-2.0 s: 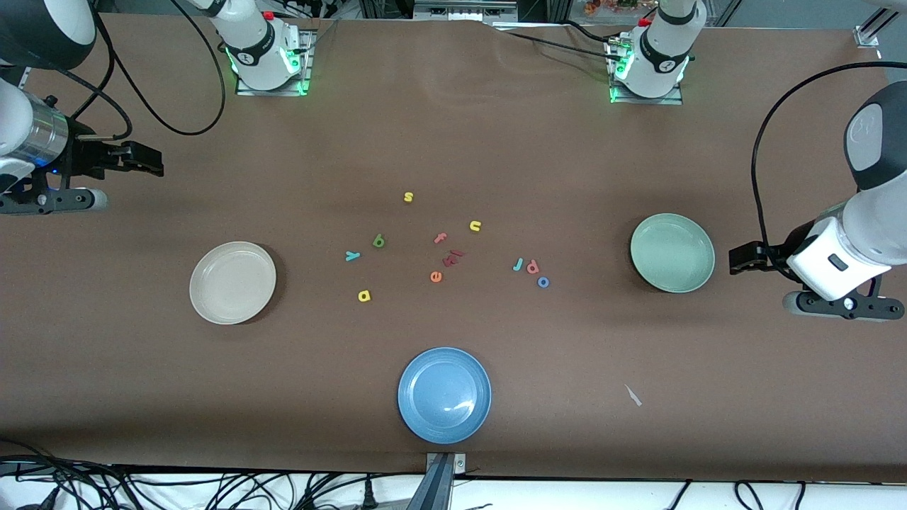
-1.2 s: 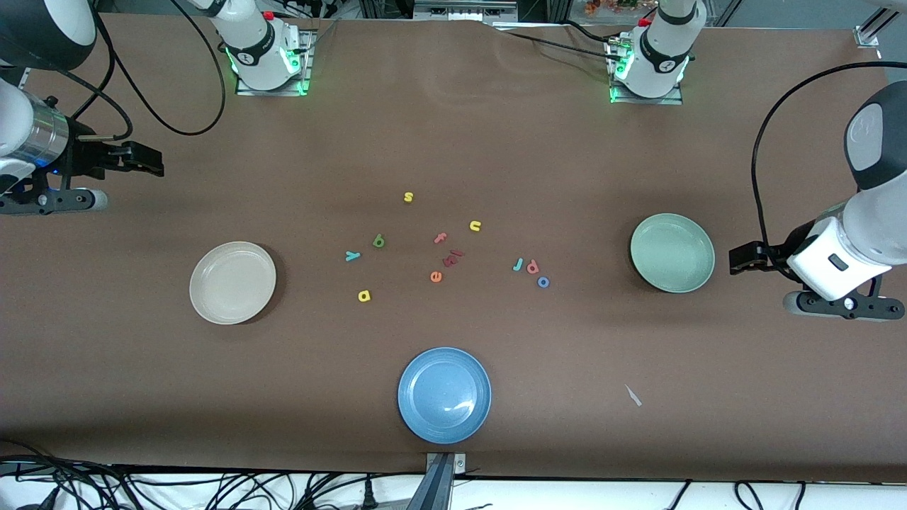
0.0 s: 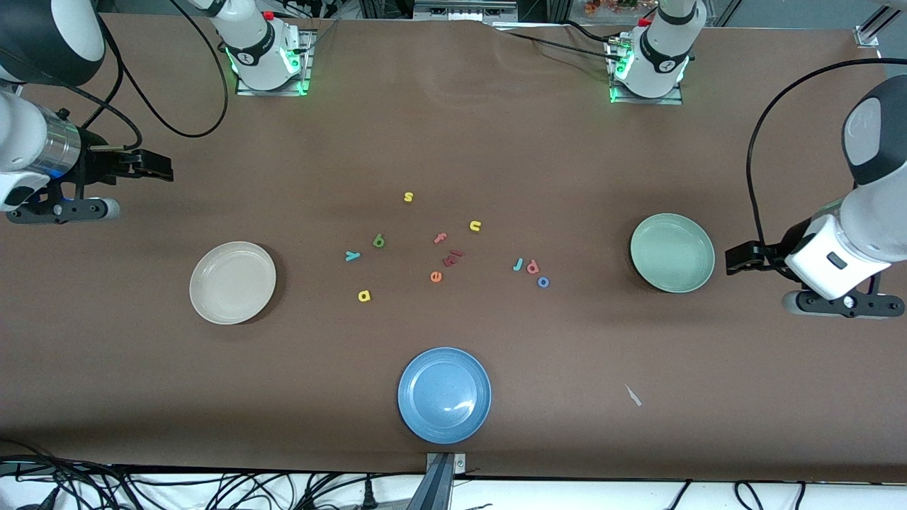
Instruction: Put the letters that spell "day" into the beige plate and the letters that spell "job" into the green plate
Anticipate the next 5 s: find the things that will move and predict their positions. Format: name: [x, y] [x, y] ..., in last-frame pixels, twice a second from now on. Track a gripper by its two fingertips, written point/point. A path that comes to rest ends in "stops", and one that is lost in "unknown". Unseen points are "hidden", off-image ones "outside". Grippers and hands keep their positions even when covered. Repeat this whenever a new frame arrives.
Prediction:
robot's left gripper: [730, 269]/[785, 271] [695, 261]/[748, 264] [680, 260]/[732, 262] [679, 260]/[731, 263] [678, 261]/[730, 264] [677, 261]/[728, 264] [620, 257]/[667, 251] [562, 283]/[597, 260] [527, 285]/[553, 262] [528, 277]/[547, 259] [525, 271]/[539, 258]
robot's right gripper: [118, 180]/[170, 177] [136, 187]/[186, 182] [175, 203]/[223, 199] [227, 210]/[273, 213] [285, 217]/[325, 226] [343, 233]/[378, 244] [355, 234]/[389, 245] [358, 233]/[390, 243] [364, 236]/[390, 243] [370, 239]/[388, 245] [374, 241]/[384, 244]

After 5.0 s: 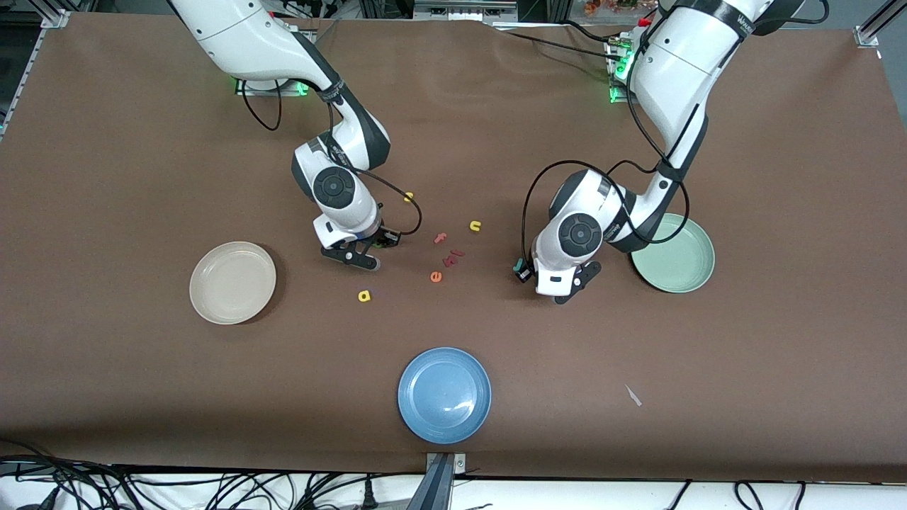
robot's left gripper: [525, 270]/[539, 258] [526, 267]/[533, 260] [529, 268]/[537, 262] [566, 262]/[575, 256] [634, 255]/[644, 251] [669, 252]/[679, 249] [664, 254]/[685, 248] [635, 269]/[672, 256] [565, 286]/[594, 264] [534, 294]/[554, 273] [536, 296]/[552, 278]
robot's right gripper: [374, 241]/[384, 244] [368, 245]/[378, 249] [338, 254]/[349, 257] [283, 265]/[295, 265] [246, 273]/[258, 271] [225, 277]/[239, 273] [248, 274]/[284, 272] [297, 270]/[335, 274] [324, 284]/[362, 287] [338, 285]/[374, 287] [341, 288]/[375, 289]

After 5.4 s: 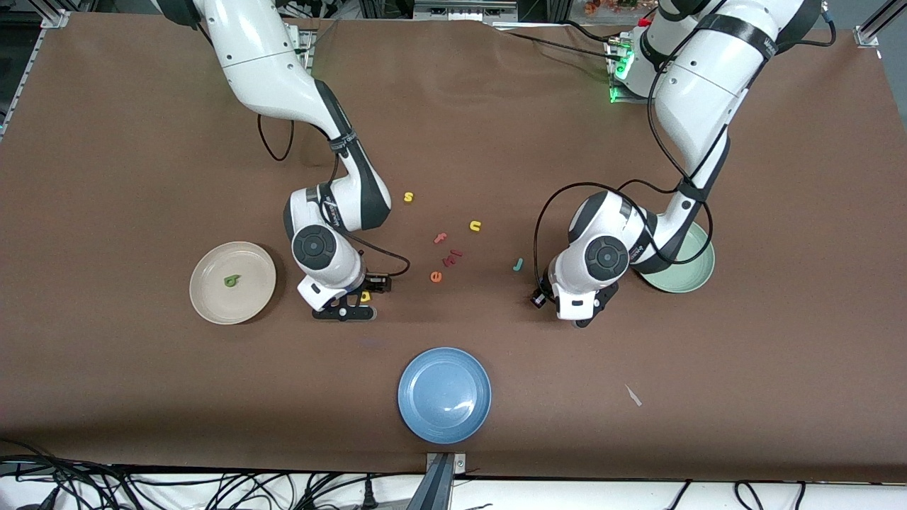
yellow letter a: [364, 296] [364, 296] [364, 296] [364, 296] hidden hidden [274, 285] [244, 271] stops
robot's left gripper: [536, 293]/[548, 281] [541, 291]/[546, 286] [541, 292]/[546, 286] [539, 294]/[549, 283] [537, 296]/[552, 280] [537, 289]/[553, 274] [538, 286]/[551, 273] [542, 283]/[549, 277] [614, 266]/[623, 261] [662, 249]/[672, 246] [661, 252]/[689, 244]
robot's right gripper: [348, 289]/[380, 289] [352, 291]/[379, 291] [354, 293]/[378, 293] [356, 295]/[374, 294] [360, 295]/[371, 295] [320, 294]/[332, 295] [266, 281]/[278, 281] [236, 267]/[248, 265] [227, 266]/[252, 261] [237, 258]/[276, 258] [287, 244]/[322, 256]

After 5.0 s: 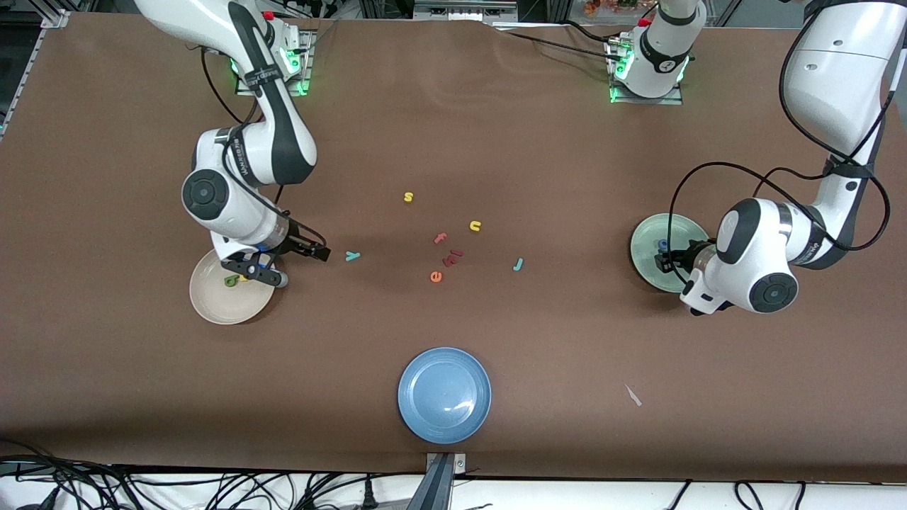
robot's left gripper: [661, 252]/[689, 244] [632, 263]/[671, 252] [543, 254]/[581, 239] [511, 270]/[544, 255] [510, 283]/[544, 268] [505, 281]/[540, 268] stops
robot's right gripper: [288, 244]/[323, 256] [290, 228]/[326, 244] [296, 219]/[323, 248] [329, 221]/[349, 254] [328, 229]/[344, 263] [329, 237]/[342, 270] [339, 236]/[352, 268] [346, 238]/[357, 269] [346, 239]/[357, 269] [351, 244]/[359, 267] [355, 253]/[360, 263]

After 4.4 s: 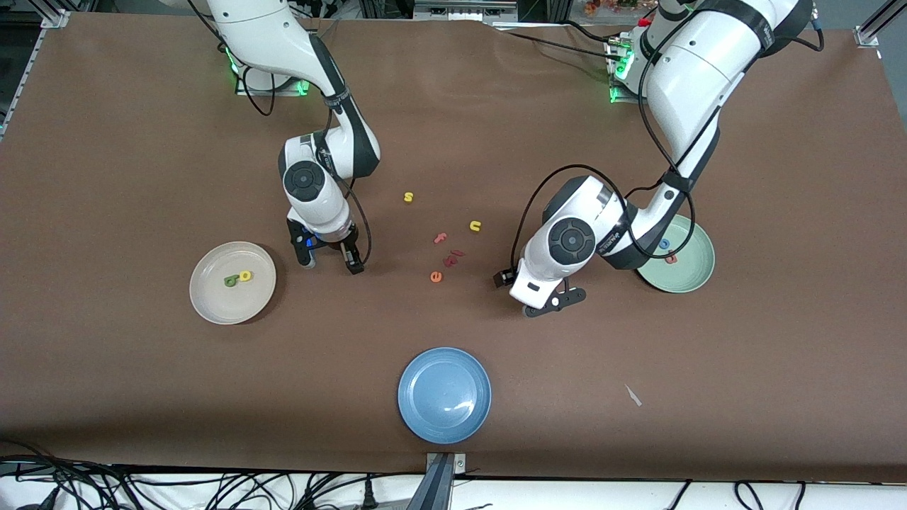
robot's left gripper: [505, 280]/[540, 269] [504, 276]/[538, 266] [505, 268]/[537, 261] [508, 264]/[536, 258] [516, 262]/[523, 261] [519, 262]/[522, 262] [565, 259]/[569, 259] [646, 248]/[649, 247] [683, 244]/[686, 243] [686, 243]/[700, 240] [700, 257]/[745, 254]
robot's right gripper: [350, 242]/[359, 268] [354, 250]/[360, 265] [357, 256]/[359, 261] [358, 251]/[360, 254] [311, 240]/[315, 243] [268, 240]/[273, 241] [228, 245]/[233, 245] [216, 255]/[234, 255] [208, 251]/[247, 252] [217, 246]/[257, 247] [222, 243]/[263, 244]

